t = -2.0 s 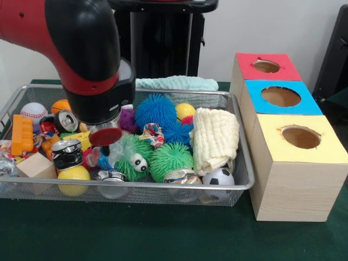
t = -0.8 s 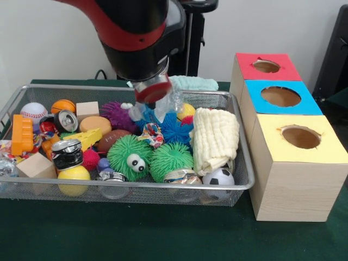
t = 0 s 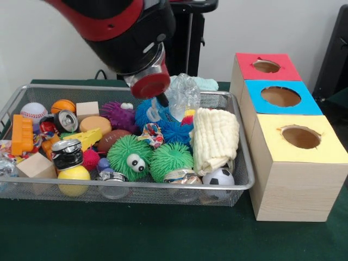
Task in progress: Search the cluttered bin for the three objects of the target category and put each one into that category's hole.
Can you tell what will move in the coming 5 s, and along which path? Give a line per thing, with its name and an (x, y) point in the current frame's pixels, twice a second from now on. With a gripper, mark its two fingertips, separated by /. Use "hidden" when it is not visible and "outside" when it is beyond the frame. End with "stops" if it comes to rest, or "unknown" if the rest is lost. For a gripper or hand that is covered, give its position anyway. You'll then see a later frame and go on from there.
crushed clear plastic bottle: (177, 100) (173, 116) (190, 116) (209, 94) (234, 58) (267, 36) (279, 52) (280, 74) (290, 80) (302, 69) (298, 84)
gripper: (160, 97)/(160, 97) (153, 114)/(153, 114) (173, 117)/(173, 117) (195, 98)/(195, 98) (212, 63)/(212, 63) (252, 30)/(252, 30) (262, 54)/(262, 54) (256, 82)/(256, 82) (271, 83)/(271, 83) (285, 70)/(285, 70) (282, 79)/(282, 79)

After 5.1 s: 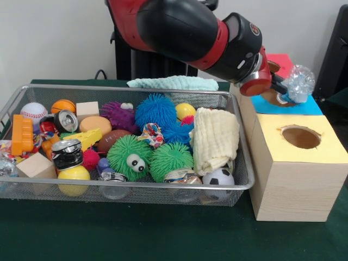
crushed clear plastic bottle: (297, 85) (295, 92) (293, 90) hidden hidden hidden hidden hidden hidden hidden hidden
gripper: (281, 83)/(281, 83) (280, 93)/(280, 93) (277, 89)/(277, 89) (273, 94)/(265, 81) (267, 95)/(257, 82) (248, 91)/(236, 78) (189, 103)/(178, 88) (135, 110)/(126, 93) (126, 111)/(117, 94) (127, 120)/(118, 103) (124, 138)/(116, 123)

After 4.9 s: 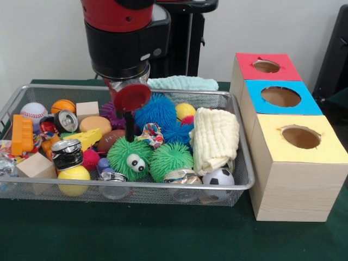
multicoloured patterned cloth: (152, 135) (152, 135) (152, 135) (152, 135) (152, 135) (152, 135) (150, 136) (150, 136) (152, 136) (157, 135) (160, 134)
gripper: (124, 139)/(115, 124) (125, 152)/(117, 137) (144, 144)/(139, 130) (171, 138)/(165, 124) (173, 137)/(166, 123) (145, 132)/(139, 118) (139, 133)/(133, 119) (135, 146)/(130, 132) (142, 148)/(139, 135) (158, 134)/(155, 120) (158, 127)/(157, 125)

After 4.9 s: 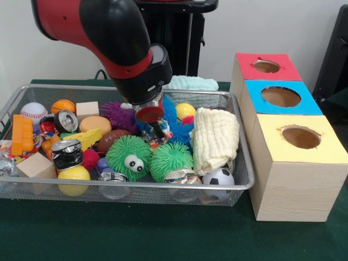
multicoloured patterned cloth: (159, 134) (160, 133) (163, 129) (164, 110) (170, 95) (196, 86) (223, 90) (249, 96) (274, 111) (286, 126) (285, 128)
gripper: (159, 131)/(156, 119) (158, 126)/(158, 126) (159, 122)/(159, 122) (159, 93)/(159, 93) (158, 74)/(158, 74) (185, 67)/(185, 67) (212, 74)/(212, 74) (237, 79)/(237, 79) (264, 91)/(264, 91) (275, 109)/(275, 109) (275, 112)/(275, 112)

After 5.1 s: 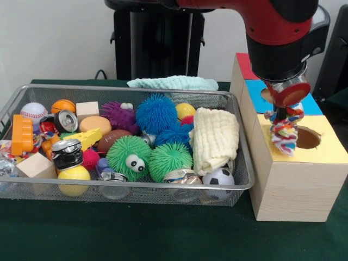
multicoloured patterned cloth: (285, 127) (292, 116) (300, 119) (320, 124) (331, 138) (327, 138) (316, 139) (309, 139) stops
gripper: (275, 111)/(275, 111) (282, 111)/(282, 111) (291, 114)/(291, 114) (311, 121)/(311, 121) (322, 134)/(322, 134) (317, 133)/(317, 133) (295, 138)/(295, 138) (276, 146)/(276, 146) (276, 149)/(275, 147) stops

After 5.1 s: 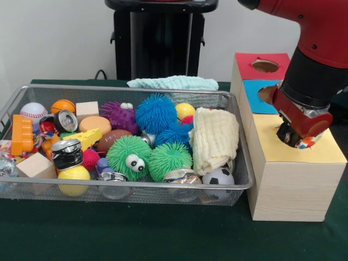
gripper: (277, 150)/(274, 147) (277, 150)/(274, 147) (278, 147)/(275, 144) (280, 141)/(278, 138) (281, 140)/(278, 136) (281, 139)/(278, 136) (281, 139)/(278, 136) (281, 139)/(278, 135) (281, 138)/(278, 134) (266, 133)/(262, 126) (240, 129)/(231, 111)

